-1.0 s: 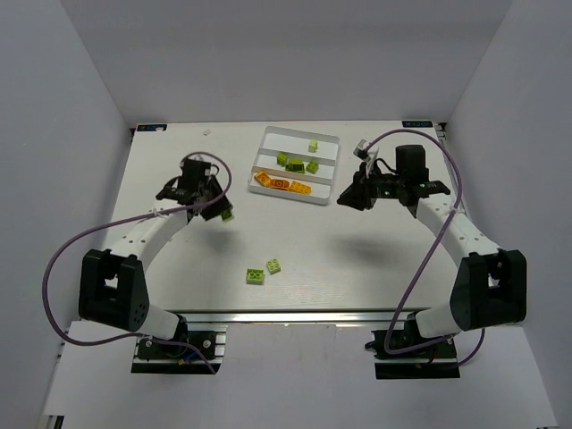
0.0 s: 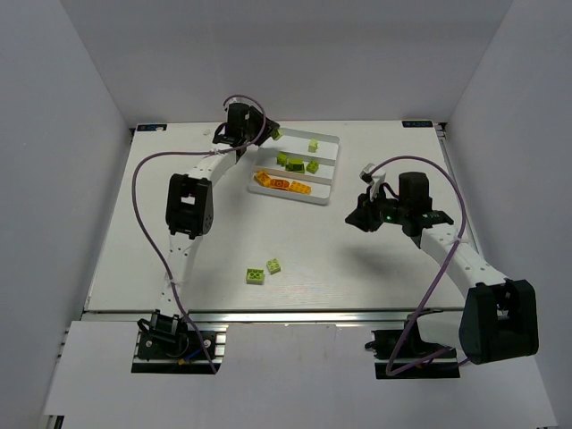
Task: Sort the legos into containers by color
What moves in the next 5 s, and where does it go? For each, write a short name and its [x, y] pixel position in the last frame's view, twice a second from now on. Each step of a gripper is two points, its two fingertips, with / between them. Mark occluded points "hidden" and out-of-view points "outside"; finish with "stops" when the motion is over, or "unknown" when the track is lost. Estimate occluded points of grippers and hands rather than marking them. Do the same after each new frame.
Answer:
lime green lego piece: [276, 134] [295, 146] [299, 148] stops
lime green square lego brick: [273, 265] [273, 265] [273, 265] [273, 265] [273, 265] hidden hidden hidden hidden [324, 147] [324, 147]
robot's left gripper: [272, 132]/[278, 125] [275, 130]/[281, 123] [223, 166]/[240, 159] [189, 255]/[205, 241] [190, 268]/[205, 253] [213, 278]/[227, 262] [223, 278]/[238, 263] [224, 275]/[239, 261] [228, 272]/[243, 257] [234, 267]/[249, 252] [241, 264]/[259, 248]
robot's right gripper: [346, 219]/[349, 216] [332, 233]/[340, 213] [305, 271]/[297, 246] [285, 274]/[276, 251] [278, 277]/[271, 262] [281, 254]/[279, 244] [303, 151]/[312, 146] [326, 137]/[335, 135] [318, 135]/[332, 132] [321, 154]/[328, 151] [326, 209]/[331, 190]

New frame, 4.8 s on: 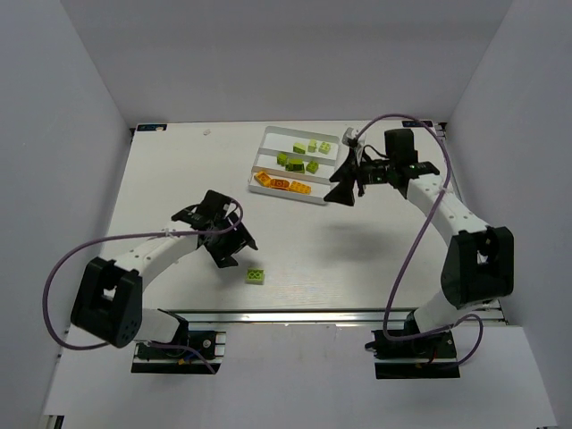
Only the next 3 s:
lime green rectangular lego brick: [256, 276] [256, 276] [260, 273] [281, 201] [277, 146] [280, 136] [288, 140]
robot's left gripper: [238, 263]/[256, 248] [243, 284]/[256, 263] [252, 282]/[260, 267] [271, 217]/[278, 209] [272, 134]/[279, 128] [271, 131]/[277, 125] [270, 128]/[284, 113]
robot's right gripper: [324, 197]/[330, 180] [327, 215]/[332, 196] [329, 221]/[335, 201] [336, 215]/[338, 213] [347, 214]/[347, 214] [348, 223]/[348, 223] [339, 229]/[355, 213]

